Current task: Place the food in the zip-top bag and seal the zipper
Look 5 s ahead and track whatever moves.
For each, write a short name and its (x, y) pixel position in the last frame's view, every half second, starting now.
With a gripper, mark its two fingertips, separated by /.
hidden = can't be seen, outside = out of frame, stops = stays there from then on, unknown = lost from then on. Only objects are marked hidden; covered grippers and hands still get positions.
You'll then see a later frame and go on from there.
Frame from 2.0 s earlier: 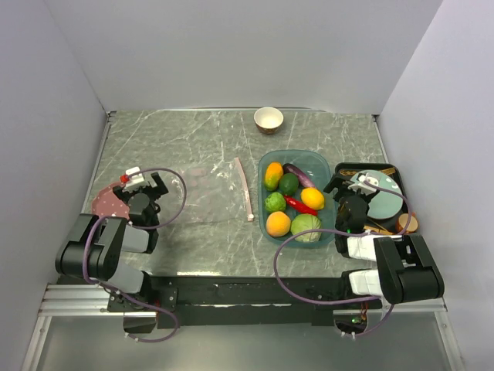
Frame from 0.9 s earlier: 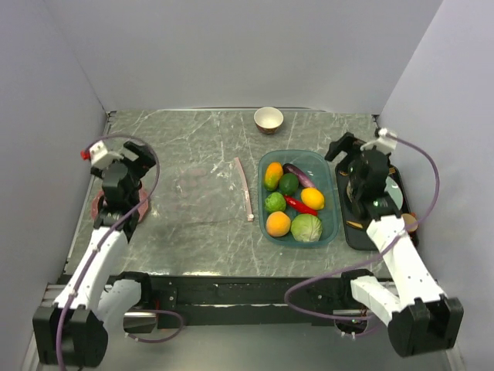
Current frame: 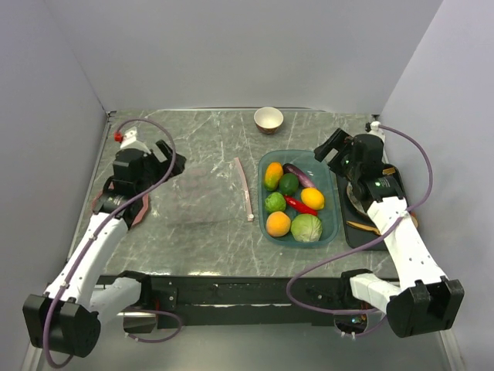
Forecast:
clear zip-top bag: (210, 192) (210, 192) (210, 192) (210, 192) (210, 192) (207, 193) (204, 191) (200, 192) stops
robot's left gripper: (162, 168)/(184, 158) (197, 170)/(221, 164) (216, 184)/(240, 180) (228, 174)/(248, 170) (230, 177)/(249, 174) (235, 179)/(239, 178) (234, 172)/(234, 172) (230, 171)/(230, 171) (228, 180)/(228, 180) (229, 178)/(229, 178) (221, 179)/(234, 178)
robot's right gripper: (316, 150)/(337, 164) (312, 163)/(332, 175) (305, 177)/(325, 188) (311, 196)/(332, 207) (311, 196)/(333, 206) (307, 195)/(328, 205) (294, 192)/(313, 201) (254, 192)/(270, 195) (236, 189)/(247, 192) (236, 191)/(241, 193) (236, 188)/(236, 188)

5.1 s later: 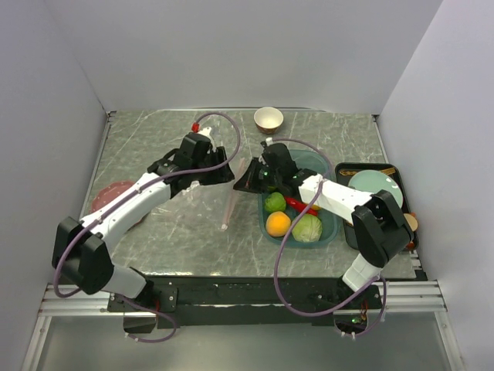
clear zip-top bag: (201, 196) (201, 195) (201, 194) (201, 193) (202, 191) stops
robot's left gripper: (220, 178)/(233, 176) (218, 191)/(229, 191) (218, 193)/(231, 193) (218, 187)/(231, 187) (219, 186)/(221, 186) (210, 178)/(210, 178) (203, 172)/(203, 172) (209, 175)/(209, 175) (215, 179)/(215, 179) (220, 177)/(220, 177) (220, 178)/(220, 178)
robot's right gripper: (234, 187)/(234, 187) (233, 184)/(233, 184) (233, 184)/(233, 184) (233, 184)/(233, 184) (235, 185)/(235, 185) (240, 186)/(240, 186) (241, 184)/(242, 184) (251, 176)/(267, 180) (291, 198)/(316, 209) (298, 218)/(322, 230) (304, 221)/(312, 225)

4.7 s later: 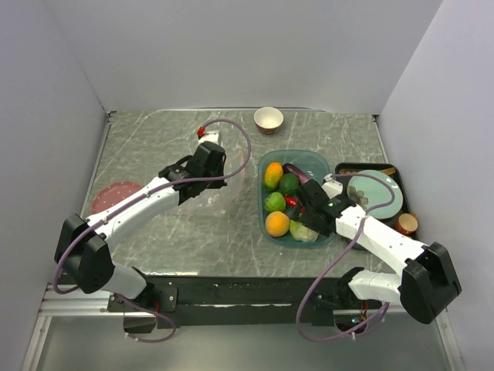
pale green cabbage: (305, 228) (305, 224) (297, 208) (275, 194) (256, 183) (248, 176) (242, 170) (239, 173) (234, 181) (231, 184) (215, 193)
robot's right gripper: (297, 218)/(318, 228) (304, 219)/(312, 223) (298, 202)/(308, 206) (274, 187)/(284, 192) (254, 174)/(263, 179) (249, 172)/(257, 177) (244, 162)/(253, 166) (238, 168)/(247, 173) (233, 177)/(243, 180) (220, 178)/(237, 182) (230, 164)/(252, 169)

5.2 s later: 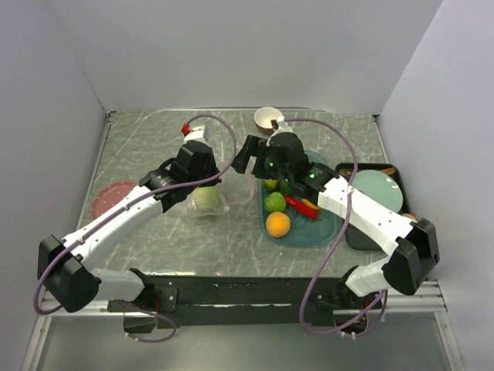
clear zip-top bag: (213, 189) (207, 183) (203, 178) (197, 155) (186, 175) (196, 183) (200, 187) stops
pale green cabbage: (207, 198) (195, 190) (196, 187) (198, 172) (169, 194) (182, 193) (188, 193) stops
robot's left gripper: (218, 172)/(218, 172) (212, 167)/(212, 167) (210, 167)/(210, 167) (162, 129)/(162, 129) (173, 148)/(173, 148) (194, 168)/(194, 168) (205, 172)/(205, 172) (206, 175)/(206, 175) (206, 175)/(206, 175) (206, 175)/(206, 175) (205, 170)/(205, 170)
robot's right gripper: (232, 162)/(254, 167) (246, 188)/(267, 193) (239, 187)/(242, 188) (217, 136)/(217, 136) (214, 170)/(214, 170) (232, 194)/(247, 196) (274, 184)/(296, 193) (280, 201)/(302, 210) (276, 211)/(296, 218) (273, 217)/(293, 224) (274, 218)/(289, 223)

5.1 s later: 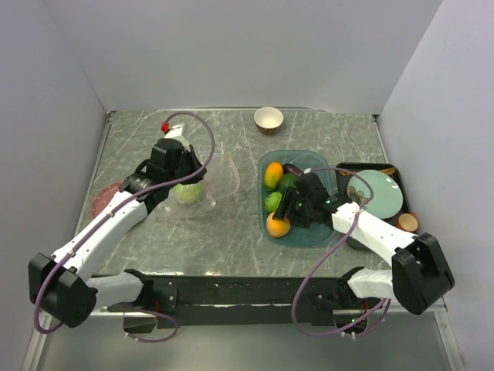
round orange fruit: (278, 224) (277, 223) (278, 223) (277, 224) (280, 219) (277, 215) (264, 201) (247, 187) (226, 192) (221, 193) (211, 193)
robot's left gripper: (205, 169)/(205, 169) (206, 170)/(206, 170) (209, 170)/(209, 170) (207, 171)/(207, 171) (205, 171)/(205, 171) (206, 171)/(206, 171) (207, 172)/(207, 172) stops
robot's right gripper: (274, 217)/(290, 223) (273, 215)/(289, 220) (271, 216)/(290, 222) (271, 217)/(288, 222) (274, 212)/(292, 216) (271, 209)/(288, 214) (260, 195)/(275, 200) (244, 178)/(258, 183) (221, 187)/(235, 190) (217, 187)/(233, 189) (223, 182)/(246, 184)

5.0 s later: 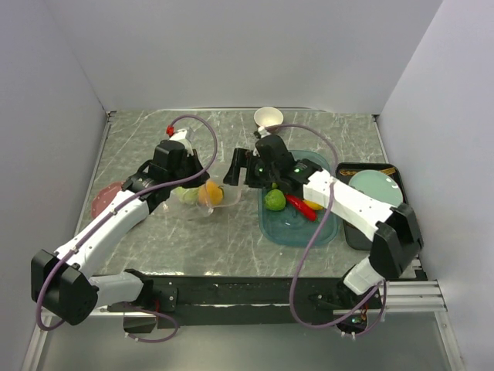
robot's left gripper: (208, 175)/(208, 175) (199, 163)/(199, 163) (203, 169)/(203, 169) (204, 172)/(204, 172) (205, 174)/(205, 174) stops
robot's right gripper: (225, 181)/(247, 183) (276, 194)/(300, 202) (292, 196)/(316, 205) (287, 187)/(310, 198) (284, 180)/(304, 189) (285, 178)/(299, 184) (283, 180)/(296, 185) (288, 175)/(296, 179) (281, 182)/(298, 188) stops

